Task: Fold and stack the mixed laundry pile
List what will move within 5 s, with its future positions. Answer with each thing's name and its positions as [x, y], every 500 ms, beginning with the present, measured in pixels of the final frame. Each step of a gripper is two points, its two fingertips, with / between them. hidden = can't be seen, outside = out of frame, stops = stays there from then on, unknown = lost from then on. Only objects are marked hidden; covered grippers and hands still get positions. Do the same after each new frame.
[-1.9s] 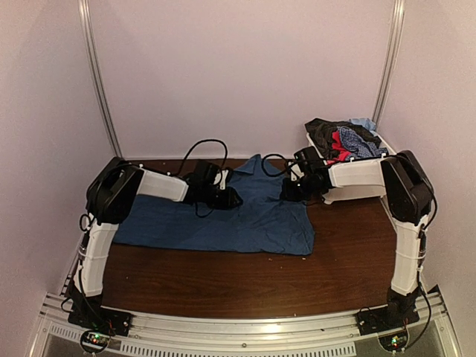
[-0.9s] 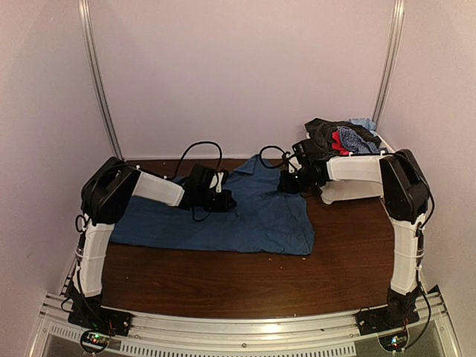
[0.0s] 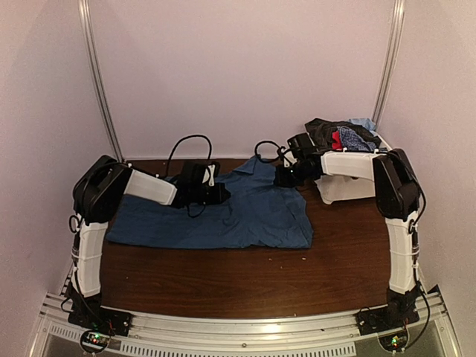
blue shirt: [219, 212] [219, 213] [219, 213] [218, 218] [220, 225] stops
robot's left gripper: [229, 195]/[229, 195] [205, 202]/[217, 200] [151, 221]/[167, 217] [122, 249]/[134, 242] [122, 258]/[137, 248] [134, 194]/[150, 185] [145, 187]/[159, 180] [143, 189]/[158, 181] [141, 191]/[154, 182] [138, 186]/[154, 176] [129, 184]/[145, 175]
robot's right gripper: [275, 183]/[276, 183] [273, 195]/[286, 196] [267, 211]/[282, 210] [272, 237]/[285, 235] [279, 259]/[294, 255] [266, 185]/[279, 185] [252, 184]/[262, 186] [250, 185]/[257, 187] [243, 167]/[245, 169] [247, 158]/[256, 162] [276, 168]/[287, 169]

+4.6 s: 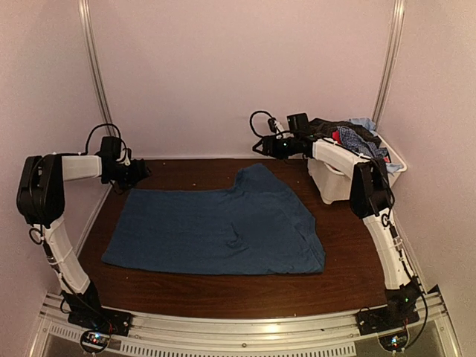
robot's left gripper: [137, 184]/[152, 174] [127, 183]/[143, 175] [126, 187]/[143, 179] [124, 187]/[140, 181] [124, 176]/[137, 176] [135, 185]/[145, 186] [141, 181]/[149, 183] [150, 183]/[152, 183] [146, 181]/[146, 181] [141, 177]/[141, 177] [131, 191]/[132, 191]
robot's right gripper: [255, 150]/[265, 152] [279, 173]/[289, 173] [278, 180]/[287, 179] [276, 181]/[279, 180] [283, 180]/[284, 180] [286, 179]/[287, 179] [286, 179]/[286, 179] [285, 179]/[286, 179] [286, 176]/[287, 176] [290, 168]/[291, 168] [297, 183]/[298, 183]

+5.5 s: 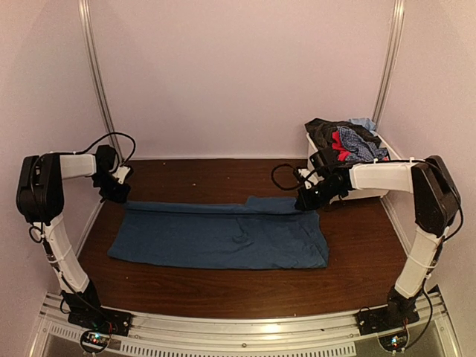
robot's left gripper: [124, 201]/[125, 201] [122, 204]/[123, 204] [122, 211]/[122, 211] [120, 209]/[120, 209] [120, 210]/[120, 211] [113, 195]/[122, 198] [152, 208]/[159, 210] [148, 223]/[153, 226] [212, 179]/[219, 181] [244, 205]/[250, 206] [250, 203]/[255, 203]
robot's right gripper: [296, 207]/[297, 207] [297, 209]/[298, 209] [297, 221]/[297, 221] [297, 218]/[297, 218] [297, 228]/[298, 228] [293, 211]/[306, 208] [282, 215]/[289, 214] [290, 233]/[297, 232] [299, 203]/[308, 204] [296, 211]/[304, 212] [294, 207]/[299, 208]

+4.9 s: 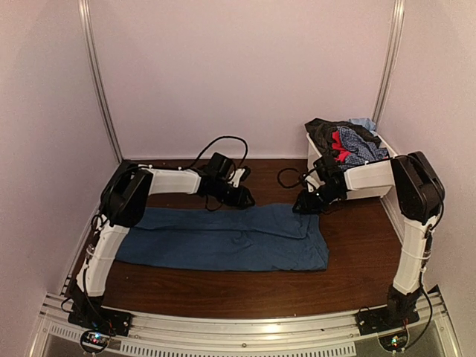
robot's left gripper: [248, 204]/[255, 204] [254, 201]/[254, 201] [249, 196]/[252, 197] [247, 202]/[255, 203] [255, 204]/[259, 205] [260, 204]/[260, 204] [255, 196]/[255, 196] [255, 233]/[255, 233] [247, 243]/[247, 243] [244, 246]/[244, 246] [242, 242]/[242, 243]
robot's right gripper: [294, 210]/[301, 211] [295, 202]/[296, 202] [296, 193]/[297, 193] [294, 215]/[295, 215] [295, 215]/[295, 215] [295, 213]/[295, 213] [296, 210]/[297, 210] [296, 238]/[297, 238] [296, 263]/[296, 263] [288, 248]/[288, 248] [292, 236]/[293, 236]

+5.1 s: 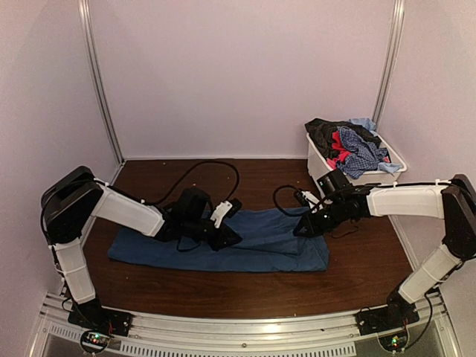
blue shirt: [220, 240] [220, 240] [220, 240] [220, 240] [220, 240] [221, 241] [220, 241] [213, 240] [205, 239] [202, 239] [201, 239]
robot's left gripper: [240, 240]/[240, 240] [237, 229]/[237, 229] [242, 228]/[242, 228] [230, 224]/[234, 227] [229, 216]/[238, 223] [233, 237]/[239, 242] [205, 213]/[214, 217] [174, 224]/[183, 224] [159, 237]/[166, 235] [166, 220]/[174, 221] [179, 248]/[182, 250]
robot's right gripper: [294, 234]/[295, 234] [292, 225]/[292, 225] [292, 219]/[292, 219] [292, 223]/[299, 221] [284, 215]/[296, 212] [284, 245]/[292, 244] [285, 238]/[296, 235] [275, 239]/[286, 236] [243, 191]/[254, 186] [259, 178]/[273, 174] [256, 214]/[264, 212]

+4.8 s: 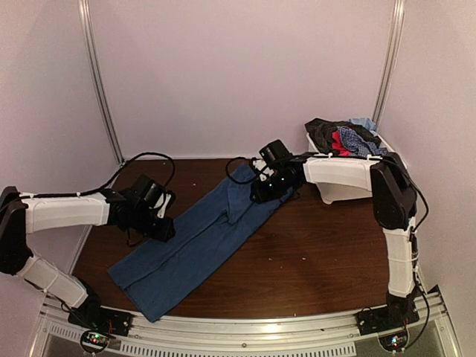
blue shirt: [202, 239] [201, 239] [229, 248] [229, 248] [231, 244] [238, 233] stops
robot's left gripper: [167, 233]/[175, 235] [188, 265]/[188, 265] [248, 261]/[248, 261] [210, 212]/[211, 212] [210, 224]/[210, 224] [218, 219]/[218, 219] [208, 211]/[216, 213] [195, 279]/[203, 281] [196, 291]/[204, 292] [204, 294]/[210, 294] [203, 301]/[204, 301]
robot's right gripper: [252, 198]/[262, 195] [256, 208]/[263, 207] [256, 191]/[262, 190] [253, 171]/[261, 170] [254, 216]/[259, 215] [257, 198]/[262, 197] [267, 191]/[278, 191] [280, 272]/[290, 271] [277, 284]/[287, 284] [278, 289]/[283, 290] [280, 299]/[281, 299]

